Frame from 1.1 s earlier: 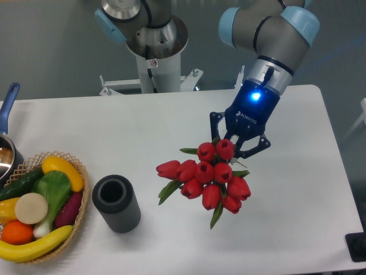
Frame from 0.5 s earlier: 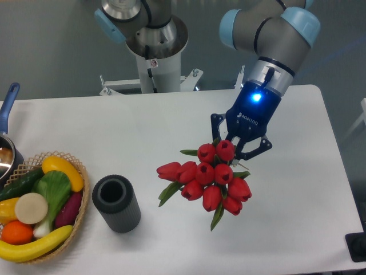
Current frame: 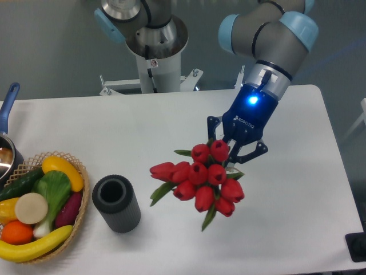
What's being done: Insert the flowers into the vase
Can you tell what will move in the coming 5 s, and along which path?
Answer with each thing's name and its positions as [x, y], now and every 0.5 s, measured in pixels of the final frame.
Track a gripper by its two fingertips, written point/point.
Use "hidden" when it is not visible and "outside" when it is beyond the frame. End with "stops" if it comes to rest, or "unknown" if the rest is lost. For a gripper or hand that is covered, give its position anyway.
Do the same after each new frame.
red tulip bouquet: [201, 178] [143, 162] [86, 144] [61, 146] [54, 156] [59, 171] [69, 184] [79, 193] [86, 195] [95, 195] [97, 195]
gripper: [219, 176]/[213, 172] [168, 178]/[162, 172] [110, 168]/[106, 162] [82, 167]/[79, 160] [77, 172]/[74, 165] [84, 182]/[80, 175] [89, 188]/[86, 181] [100, 198]/[96, 190] [102, 200]/[97, 188] [116, 208]/[100, 176] [136, 205]/[117, 174]

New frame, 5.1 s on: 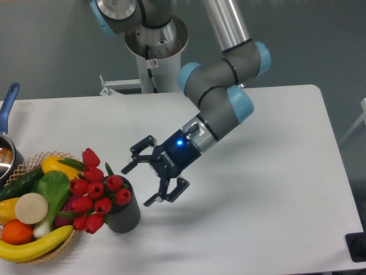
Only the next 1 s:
gripper: [143, 203]/[122, 173] [226, 184]/[196, 164] [283, 130]/[249, 120]

